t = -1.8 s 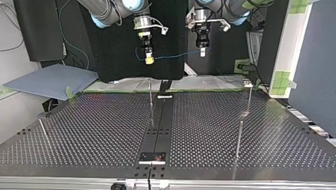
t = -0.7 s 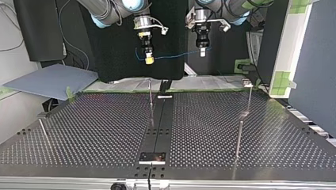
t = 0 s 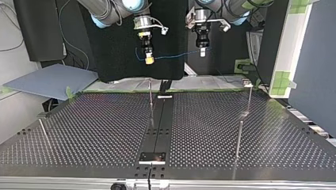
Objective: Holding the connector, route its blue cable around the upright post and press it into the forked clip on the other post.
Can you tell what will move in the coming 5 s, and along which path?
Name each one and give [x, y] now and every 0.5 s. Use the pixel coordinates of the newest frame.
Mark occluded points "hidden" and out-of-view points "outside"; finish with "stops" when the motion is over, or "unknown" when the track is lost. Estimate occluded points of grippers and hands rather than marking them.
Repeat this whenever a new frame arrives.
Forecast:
blue cable: [171, 56] [171, 56] [171, 56] [171, 56] [171, 56] [171, 56] [171, 56] [175, 55] [174, 56] [173, 58] [174, 66]
robot's left gripper: [202, 55] [202, 55] [202, 55] [202, 55] [202, 55] [202, 55] [202, 55] [198, 55] [200, 55] [207, 58] [210, 65]
robot's right gripper: [150, 60] [150, 60] [150, 60] [150, 60] [150, 60] [151, 60] [151, 60] [158, 59] [157, 58] [153, 61] [148, 71]

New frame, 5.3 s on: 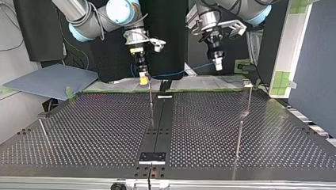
blue cable: [176, 73] [183, 82] [190, 91] [195, 101] [199, 112] [202, 121] [203, 124] [204, 127] [202, 127] [200, 127] [197, 126]
robot's left gripper: [219, 68] [226, 78] [246, 97] [268, 116] [275, 133] [283, 149] [285, 158] [271, 151] [268, 148] [256, 145] [253, 144]
robot's right gripper: [146, 80] [147, 88] [145, 94] [150, 102] [151, 111] [155, 119] [158, 123] [160, 123] [160, 124] [159, 123] [160, 121]

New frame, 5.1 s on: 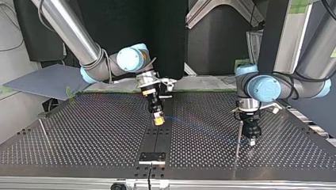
blue cable: [197, 126] [197, 121] [198, 117] [197, 113] [195, 109] [193, 106] [191, 102] [189, 99] [188, 98] [187, 100] [185, 100]
robot's left gripper: [253, 144] [252, 140] [249, 139] [249, 137] [251, 137] stops
robot's right gripper: [161, 119] [164, 110] [166, 102] [165, 94] [162, 83] [160, 75] [155, 72] [148, 66] [146, 64] [146, 67] [141, 68]

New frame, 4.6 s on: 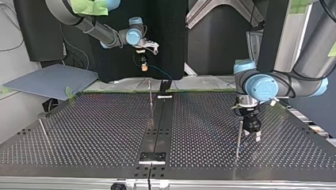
blue cable: [187, 100] [185, 100] [183, 96] [180, 95] stops
robot's left gripper: [253, 137] [252, 136] [252, 136] [251, 135] [248, 131] [251, 118] [257, 107] [273, 119] [292, 131] [260, 121] [250, 116]
robot's right gripper: [145, 67] [140, 68] [136, 64] [130, 62] [126, 64] stops

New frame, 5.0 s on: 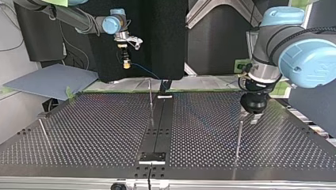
robot's left gripper: [250, 116] [251, 113] [256, 111] [257, 112] [246, 118] [225, 117] [203, 113] [194, 119] [201, 126] [205, 124] [209, 126]

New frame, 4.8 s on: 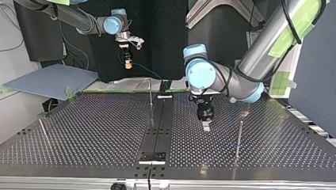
robot's left gripper: [208, 125] [209, 129] [210, 128] [207, 122] [201, 112] [196, 104] [191, 97] [182, 92] [181, 87] [177, 83] [170, 83]

